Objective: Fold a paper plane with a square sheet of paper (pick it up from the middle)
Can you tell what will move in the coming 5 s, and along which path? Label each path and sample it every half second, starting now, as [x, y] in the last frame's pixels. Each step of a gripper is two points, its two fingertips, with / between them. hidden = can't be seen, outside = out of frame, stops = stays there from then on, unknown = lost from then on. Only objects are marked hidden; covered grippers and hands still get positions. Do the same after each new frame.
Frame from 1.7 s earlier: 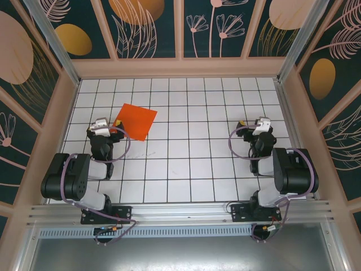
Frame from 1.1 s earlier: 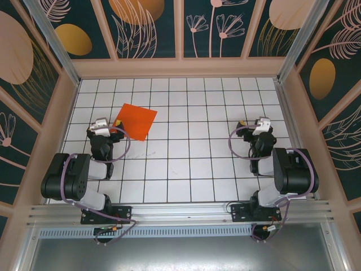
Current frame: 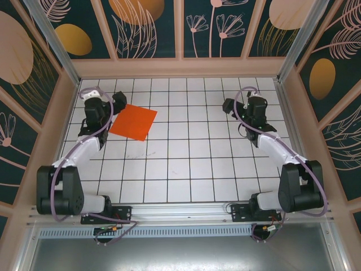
orange square paper sheet: [134, 122] [136, 122] [139, 123] [156, 133] [174, 144] [174, 144] [192, 148] [199, 150] [199, 149] [192, 144] [179, 135]
robot's left gripper: [104, 103]/[119, 94] [132, 114]/[144, 105] [143, 120]/[155, 112] [175, 137]/[189, 133] [163, 138]/[176, 130] [143, 138]/[157, 127] [141, 140]/[156, 130] [141, 141]/[156, 131] [141, 141]/[156, 131] [141, 142]/[156, 131] [153, 143]/[163, 132]
robot's right gripper: [228, 102]/[244, 109] [211, 112]/[225, 120] [211, 112]/[225, 120] [219, 111]/[233, 120] [195, 123]/[202, 125] [176, 133]/[183, 134] [204, 142]/[213, 144] [191, 147]/[209, 143] [192, 152]/[208, 147] [195, 149]/[203, 147] [180, 134]/[183, 135]

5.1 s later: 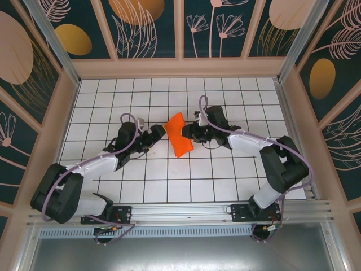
orange square paper sheet: [179, 135] [182, 138] [183, 140] [184, 142] [187, 145] stops
robot's left gripper: [156, 141]/[165, 131] [168, 142]/[172, 136] [174, 138]/[176, 135] [176, 136]/[176, 136] [183, 141]/[183, 141] [184, 141]/[184, 141] [182, 146]/[182, 145] [177, 144]/[183, 140] [165, 136]/[173, 131] [162, 136]/[170, 131] [167, 135]/[174, 131]
robot's right gripper: [180, 134]/[184, 135] [184, 135]/[187, 138] [184, 134]/[187, 138] [185, 139]/[191, 145] [193, 136]/[204, 142] [195, 144]/[204, 148] [191, 143]/[199, 146] [193, 146]/[199, 148] stops

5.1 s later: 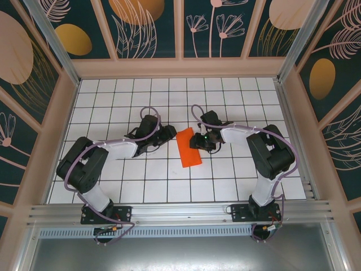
robot's left gripper: [169, 136]/[175, 132] [177, 141]/[182, 138] [180, 142]/[184, 140] [182, 144]/[184, 143] [182, 146]/[182, 145] stops
robot's right gripper: [192, 149]/[199, 150] [191, 149]/[199, 150] [191, 149]/[199, 150] [191, 149]/[199, 150] [191, 147]/[198, 148] [190, 135]/[196, 136] [189, 143]/[189, 143] [191, 145]/[191, 145] [205, 145]/[205, 145] [189, 140]/[189, 140] [200, 141]/[200, 141]

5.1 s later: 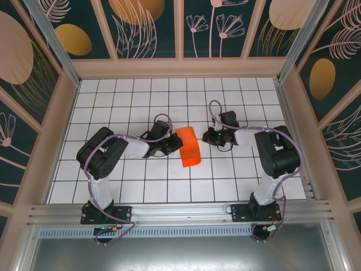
robot's right gripper: [203, 139]/[203, 139] [191, 140]/[191, 140] [202, 135]/[202, 135] [188, 134]/[188, 134] [195, 130]/[195, 130] [189, 130]/[189, 130] [201, 125]/[201, 126] [192, 140]/[192, 140] [192, 148]/[192, 149] [197, 155]/[197, 155] [190, 154]/[190, 154]

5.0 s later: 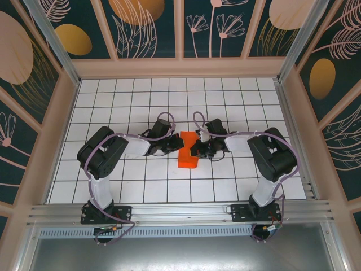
orange square paper sheet: [189, 150] [189, 150] [189, 150] [189, 150] [189, 150] [180, 144] stops
robot's left gripper: [182, 147]/[183, 147] [182, 147]/[183, 147] [183, 146]/[183, 146] [183, 146]/[183, 146] [183, 146]/[183, 145] [171, 138]/[171, 138] [177, 143]/[177, 143] [184, 150]/[184, 150] [183, 153]/[184, 153] stops
robot's right gripper: [190, 154]/[190, 154] [196, 164]/[196, 164] [191, 152]/[191, 152] [192, 161]/[192, 161] [197, 169]/[197, 169] [188, 141]/[188, 141] [185, 140]/[185, 140] [186, 140]/[186, 140] [186, 137]/[186, 137] [185, 128]/[185, 128] [188, 125]/[188, 125]

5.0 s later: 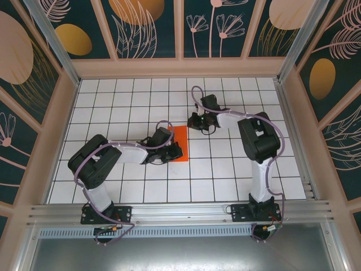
robot's left gripper: [182, 154]/[182, 154] [178, 140]/[179, 140] [178, 142]/[178, 142] [179, 142]/[179, 142] [163, 140]/[169, 137] [162, 158]/[170, 153] [165, 162]/[173, 157] [168, 160]/[174, 156] [172, 156]/[178, 151] [178, 150]/[184, 145] [179, 150]/[186, 145]
robot's right gripper: [188, 125]/[188, 125] [184, 145]/[184, 145] [183, 152]/[183, 152] [189, 159]/[189, 159] [184, 144]/[184, 144] [185, 146]/[185, 146] [184, 146]/[185, 146] [184, 146]/[185, 146] [184, 146]/[184, 146] [185, 147]/[185, 147] [194, 139]/[196, 141]

